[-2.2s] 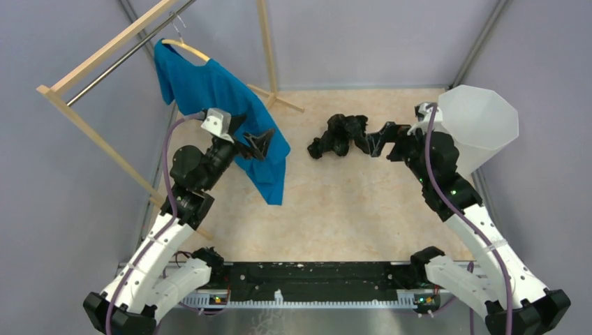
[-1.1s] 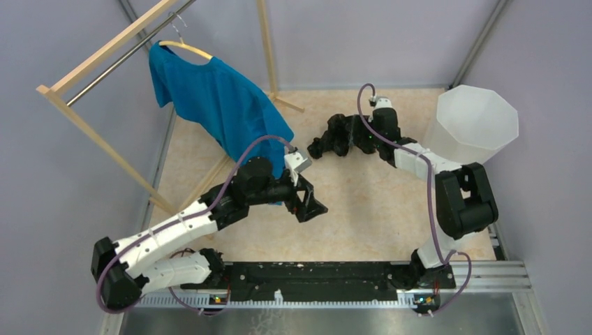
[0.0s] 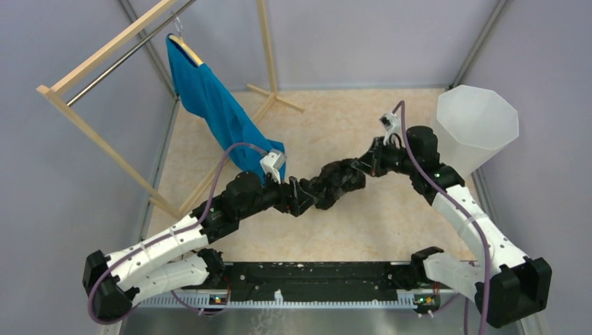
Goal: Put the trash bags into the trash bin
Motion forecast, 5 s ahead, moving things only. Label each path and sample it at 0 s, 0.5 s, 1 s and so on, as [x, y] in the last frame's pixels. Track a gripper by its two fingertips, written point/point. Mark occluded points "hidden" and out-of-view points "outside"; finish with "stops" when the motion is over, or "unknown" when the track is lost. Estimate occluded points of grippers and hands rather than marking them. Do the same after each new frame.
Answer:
black trash bag: [335, 181] [339, 189] [342, 191] [341, 181] [337, 185] [337, 193] [339, 196] [341, 197] [351, 158] [363, 97] [351, 133]
robot's left gripper: [299, 190]/[317, 198] [309, 201]/[329, 209] [312, 195]/[333, 200] [300, 186]/[303, 186] [299, 189]/[299, 189] [298, 194]/[302, 195] [285, 196]/[305, 201] [297, 212]/[311, 215] [344, 156]/[344, 156] [319, 134]/[319, 134] [327, 143]/[327, 143]
robot's right gripper: [351, 164]/[351, 164] [361, 183]/[361, 183] [358, 179]/[358, 179] [375, 167]/[375, 167] [361, 176]/[375, 174] [363, 183]/[366, 183] [365, 175]/[365, 175] [364, 177]/[364, 177] [371, 160]/[371, 160] [404, 137]/[404, 137] [380, 136]/[380, 136]

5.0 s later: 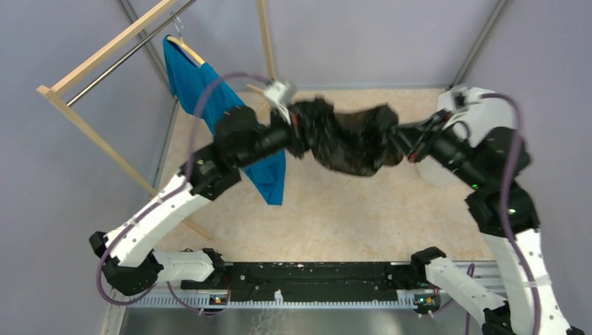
black trash bag: [350, 136] [337, 136] [345, 152] [345, 155] [335, 193] [329, 190] [352, 195] [376, 196] [383, 196] [370, 198] [347, 200]
robot's left gripper: [328, 131]/[328, 131] [310, 189]/[310, 189] [285, 129]/[285, 129] [292, 211]/[292, 211] [286, 146]/[286, 146] [280, 163]/[291, 169] [287, 194]/[302, 203] [312, 206]/[328, 214] [335, 188]/[357, 196] [325, 177]/[326, 178] [293, 168]/[293, 168]
robot's right gripper: [384, 128]/[384, 128] [363, 185]/[363, 185] [407, 127]/[407, 127] [364, 200]/[364, 200] [379, 143]/[379, 143] [377, 146]/[377, 146] [378, 144]/[378, 144] [378, 146]/[378, 146] [380, 148]/[380, 148] [391, 154]/[391, 154] [392, 147]/[414, 145]

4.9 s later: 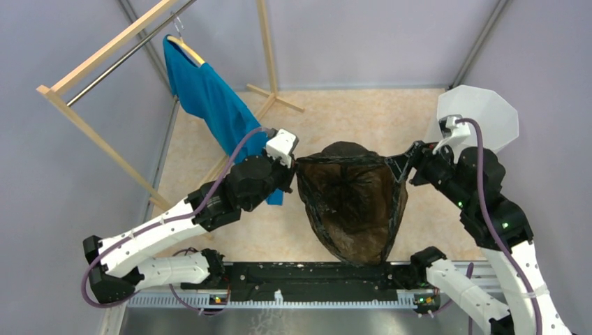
black trash bag: [352, 200] [332, 199] [329, 200] [327, 201] [322, 200] [314, 202] [302, 209] [301, 210] [299, 203] [301, 188] [336, 125]
white trash bin: [470, 132] [470, 132] [468, 133] [464, 135] [413, 142] [374, 148] stops
robot's left gripper: [300, 163]/[300, 163] [278, 167]/[278, 167] [274, 168]/[274, 168] [278, 170]/[278, 170] [273, 169]/[273, 169] [262, 174]/[262, 174] [255, 176]/[255, 176] [267, 173]/[267, 173] [291, 152]/[291, 152] [303, 138]/[303, 138] [243, 122]/[264, 138]
robot's right gripper: [386, 157]/[403, 155] [425, 116]/[453, 119] [431, 109]/[448, 112] [430, 112]/[430, 112] [367, 126]/[367, 126] [341, 151]/[341, 151] [348, 169]/[369, 156] [310, 219]/[327, 196] [278, 212]/[301, 187] [297, 202]/[305, 195] [343, 96]/[343, 96]

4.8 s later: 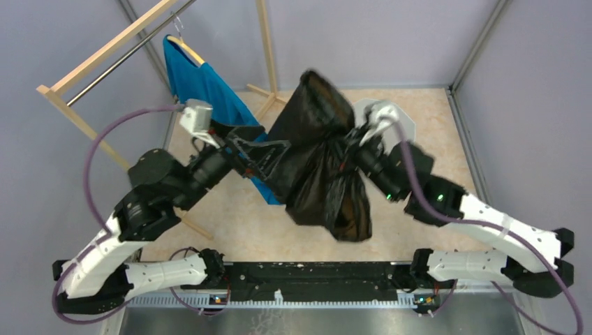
black trash bag: [318, 159] [362, 73] [379, 99] [381, 102] [392, 125] [385, 128] [382, 129] [376, 135] stops
robot's left gripper: [262, 126]/[286, 140] [250, 83]/[282, 98] [288, 73]/[318, 81] [314, 60]/[336, 69] [370, 126]/[383, 136] [345, 113]/[366, 128] [344, 115]/[359, 131] [346, 133]/[359, 146] [328, 124]/[345, 141] [324, 132]/[342, 148] [331, 129]/[349, 137]
robot's right gripper: [326, 137]/[326, 137] [371, 56]/[371, 56] [369, 97]/[369, 97] [377, 91]/[377, 91] [384, 101]/[384, 101] [370, 108]/[370, 108] [363, 115]/[363, 115] [359, 145]/[359, 145] [355, 156]/[355, 156] [356, 150]/[356, 150] [365, 127]/[365, 127]

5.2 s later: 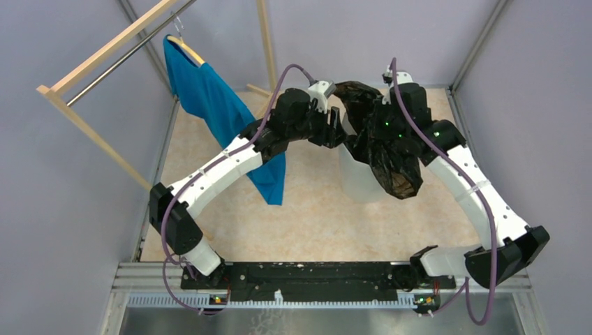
black trash bag: [378, 138] [370, 136] [364, 139] [358, 140] [351, 140] [352, 134] [350, 131] [347, 141] [344, 146] [344, 145] [347, 133]
white trash bin: [375, 152] [372, 155] [365, 155] [355, 157] [350, 158] stops
robot's left gripper: [334, 132]/[348, 137] [335, 129]/[338, 130] [328, 132]/[328, 132] [321, 127]/[326, 129] [298, 120]/[324, 130] [345, 131]/[364, 152] [349, 132]/[355, 137] [326, 141]/[327, 142] [329, 143]/[330, 143] [317, 135]/[332, 140] [322, 114]/[322, 114]
robot's right gripper: [369, 124]/[369, 124] [365, 116]/[365, 116] [357, 119]/[357, 119] [354, 121]/[354, 121] [346, 124]/[347, 124] [343, 110]/[344, 111] [340, 107]/[346, 108] [353, 120]/[376, 119] [332, 132]/[345, 130] [344, 128]/[344, 128] [375, 114]/[375, 114]

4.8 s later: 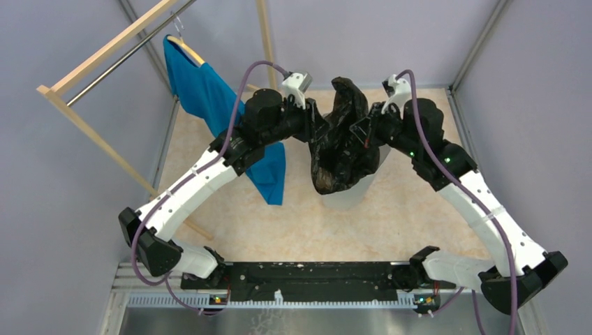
black trash bag: [344, 144] [351, 119] [349, 122] [347, 128] [346, 128] [346, 124] [347, 120] [350, 121] [354, 126] [353, 132] [352, 135]
white trash bin: [350, 158] [350, 158] [350, 158] [350, 158] [351, 156] [354, 153] [357, 149] [358, 149] [359, 150] [356, 155] [354, 158]
robot's left gripper: [325, 122]/[332, 124] [300, 101]/[300, 101] [305, 111]/[305, 111] [293, 124]/[293, 124] [300, 122]/[300, 122] [303, 118]/[303, 118] [303, 117]/[303, 117] [307, 114]/[307, 114] [313, 115]/[313, 115] [305, 117]/[305, 117] [308, 119]/[308, 119]
robot's right gripper: [351, 126]/[351, 126] [406, 102]/[406, 102] [378, 125]/[378, 125] [401, 136]/[401, 136] [364, 150]/[387, 144] [321, 167]/[338, 157] [332, 150]/[346, 145] [345, 142]/[345, 142] [339, 155]/[339, 155] [320, 162]/[324, 161] [352, 146]/[375, 142]

